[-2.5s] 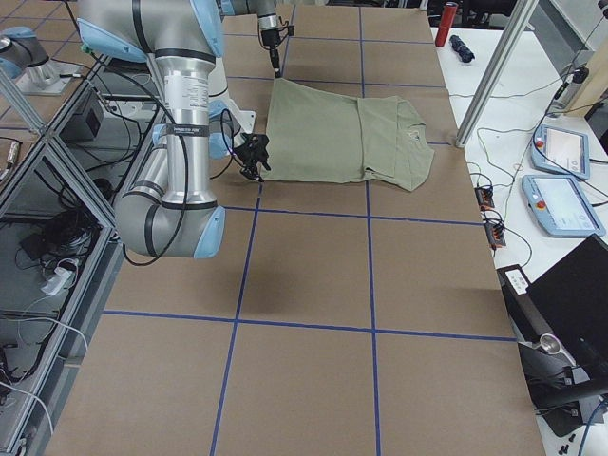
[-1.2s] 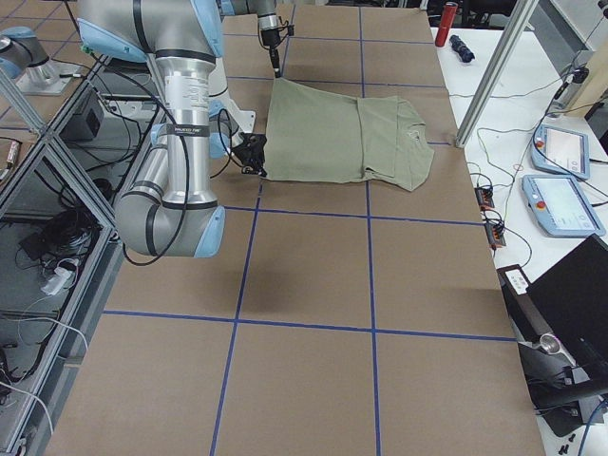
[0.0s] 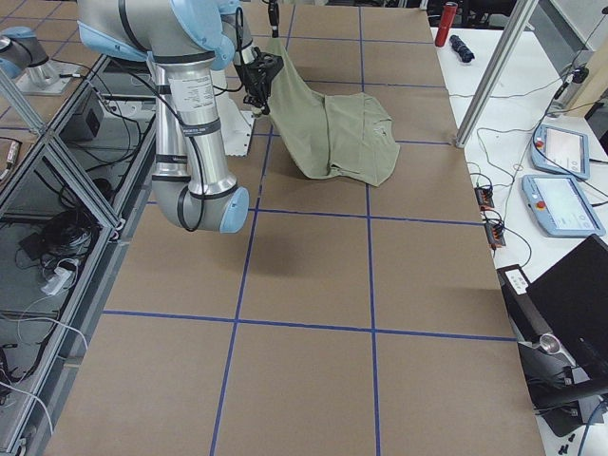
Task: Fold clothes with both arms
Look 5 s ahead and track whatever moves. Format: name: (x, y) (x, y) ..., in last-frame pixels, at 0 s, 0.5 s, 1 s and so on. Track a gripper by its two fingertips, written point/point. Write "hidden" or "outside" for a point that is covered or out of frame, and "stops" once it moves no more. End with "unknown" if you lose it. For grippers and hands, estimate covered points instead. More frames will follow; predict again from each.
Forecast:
olive green shirt: (334, 128) (345, 132) (350, 134) (351, 136) (353, 138) (353, 139) (353, 139) (353, 139) (353, 139) (352, 137) (351, 134)
robot's left gripper: (276, 38)/(276, 38) (329, 50)/(329, 50) (362, 62)/(362, 62) (377, 80)/(377, 80) (378, 85)/(378, 85) (378, 85)/(378, 86) (370, 75)/(367, 83) (336, 79)/(331, 86) (320, 91)/(317, 97) (318, 95)/(316, 99) (317, 96)/(317, 96)
robot's right gripper: (267, 115)/(267, 115) (311, 115)/(311, 116) (357, 129)/(357, 129) (380, 142)/(380, 143) (391, 154)/(391, 155) (390, 163)/(390, 164) (388, 157)/(385, 168) (384, 151)/(381, 166) stops

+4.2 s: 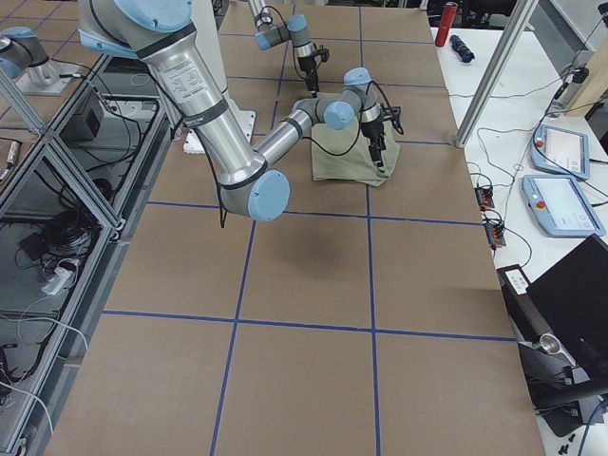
olive green shirt: (353, 139) (352, 136) (350, 133) (353, 127) (371, 110) (378, 107) (382, 106) stops
robot's left gripper: (318, 93)/(316, 99) (317, 96)/(316, 99) (319, 93)/(319, 93) (353, 70)/(353, 71) (397, 65)/(397, 65) (416, 61)/(416, 62) (412, 53)/(407, 64) (396, 53)/(392, 62) (392, 56)/(387, 64) stops
robot's right gripper: (383, 151)/(381, 167) (383, 151)/(381, 167) (383, 152)/(381, 167) (383, 151)/(380, 166) (380, 147)/(378, 162) (376, 142)/(373, 158) (374, 125)/(369, 141) (374, 118)/(370, 133) (366, 126)/(363, 136) (361, 130)/(358, 138) (359, 131)/(358, 137)

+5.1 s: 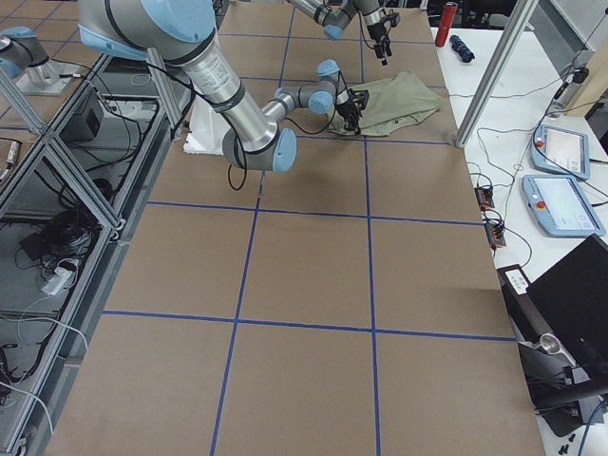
olive green shirt: (385, 105) (377, 111) (370, 117) (357, 124) (344, 131) stops
robot's right gripper: (359, 133)/(358, 135) (359, 133)/(359, 133) (332, 141)/(332, 141) (302, 143)/(302, 144) (295, 144)/(294, 145) (307, 131)/(304, 143) (313, 128)/(314, 140) (307, 136)/(310, 143) (293, 138)/(296, 143) (287, 142)/(290, 146) (290, 142)/(290, 142)

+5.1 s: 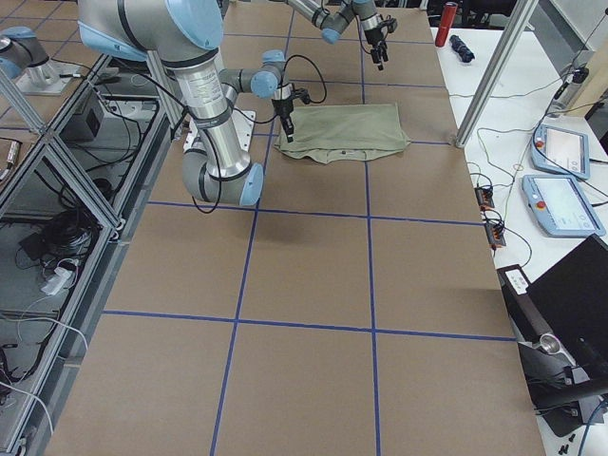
robot's left gripper: (387, 63)/(382, 71) (386, 63)/(381, 72) (386, 63)/(381, 72) (386, 64)/(381, 72) (386, 64)/(381, 72) (385, 65)/(380, 73) (385, 65)/(380, 73) (385, 65)/(380, 74) (385, 65)/(380, 73) (369, 61)/(365, 66) (320, 63)/(320, 65)
robot's right gripper: (290, 142)/(290, 142) (286, 149)/(286, 149) (285, 149)/(284, 154) (295, 136)/(295, 149) (294, 140)/(295, 148) (296, 145)/(296, 145) (296, 148)/(296, 148) (289, 156)/(289, 157) (306, 137)/(305, 147) (320, 124)/(317, 143) (316, 128)/(309, 148)

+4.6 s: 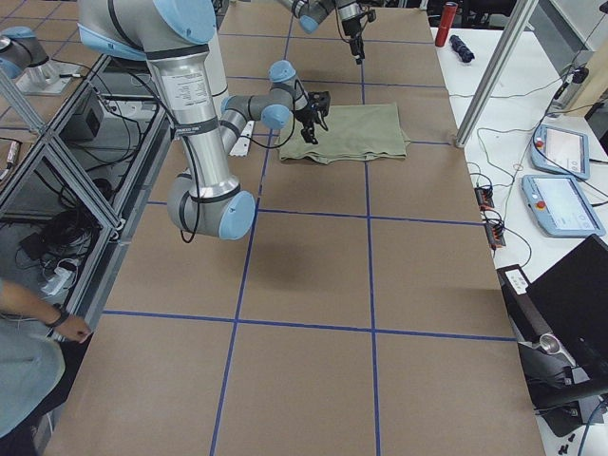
robot's left gripper: (362, 60)/(359, 65) (312, 67)/(313, 70) (289, 91)/(292, 95) (288, 102)/(291, 107) (287, 106)/(290, 110) (286, 106)/(289, 111) (282, 108)/(285, 113) (282, 110)/(284, 114) (284, 113)/(284, 113) (284, 107)/(284, 107) (284, 105)/(284, 105)
robot's right gripper: (319, 125)/(316, 144) (316, 127)/(309, 148) (317, 131)/(310, 152) (318, 131)/(311, 152) (318, 132)/(311, 153) (318, 133)/(311, 154) (318, 133)/(311, 154) (318, 133)/(310, 154) (316, 136)/(307, 157) (309, 145)/(297, 162) (302, 143)/(290, 158)

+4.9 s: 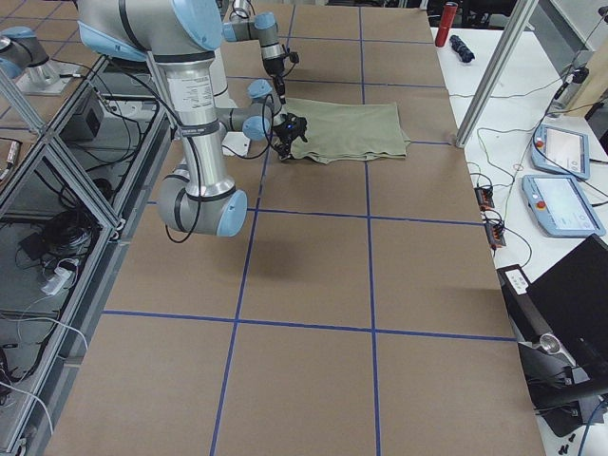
olive green shirt: (343, 131) (343, 131) (343, 131) (343, 131) (335, 128) (327, 124) (323, 124) (325, 126) (328, 128) (331, 129) (334, 130)
robot's left gripper: (284, 105)/(284, 105) (284, 105)/(284, 105) (284, 105)/(284, 105) (284, 105)/(284, 105) (283, 105)/(283, 105) (278, 87)/(278, 87) (272, 62)/(272, 63) (298, 79)/(298, 80) (325, 88)/(326, 89) (344, 97)/(344, 97) (348, 101)/(348, 101)
robot's right gripper: (305, 143)/(293, 159) (296, 143)/(284, 159) (294, 144)/(283, 158) (293, 149)/(288, 155) (296, 146)/(295, 147) (292, 128)/(291, 129) (278, 108)/(277, 109) (305, 112)/(304, 114) (332, 121)/(331, 122) (348, 125)/(347, 126) (356, 133)/(355, 134)

